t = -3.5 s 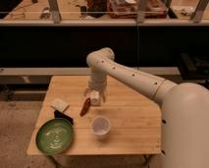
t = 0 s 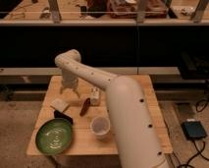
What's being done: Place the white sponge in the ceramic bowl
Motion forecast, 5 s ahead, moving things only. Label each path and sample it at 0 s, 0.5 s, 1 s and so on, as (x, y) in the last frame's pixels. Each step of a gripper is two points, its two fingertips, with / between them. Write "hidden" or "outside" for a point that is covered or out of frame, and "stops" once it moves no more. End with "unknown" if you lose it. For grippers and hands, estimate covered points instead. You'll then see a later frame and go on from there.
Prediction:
white sponge: (60, 105) (60, 105) (60, 105) (60, 105) (60, 105) (59, 107) (59, 110) (58, 114) (58, 117) (57, 121) (57, 124)
robot's right gripper: (78, 97)/(60, 94) (71, 98)/(53, 94) (64, 101)/(51, 99) (67, 102)/(48, 98) (68, 103)/(48, 100) (68, 106)/(48, 103) (68, 106)/(49, 103) (66, 106)/(51, 103) (61, 105)/(57, 105) (60, 105)/(59, 105) (60, 112)/(58, 112)

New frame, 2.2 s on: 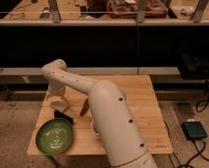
white sponge: (60, 105) (59, 108) (59, 112) (58, 115) (57, 119) (57, 122) (56, 125) (56, 129) (55, 132) (54, 133) (53, 130)
robot's right gripper: (67, 104)/(47, 101) (68, 106)/(48, 103) (68, 106)/(49, 103) (63, 106)/(53, 104) (60, 105)/(59, 105) (61, 107)/(60, 106) (58, 118)/(56, 118) (59, 136)/(43, 137) (63, 133)/(42, 135) (64, 129)/(43, 130) (64, 127)/(44, 129)

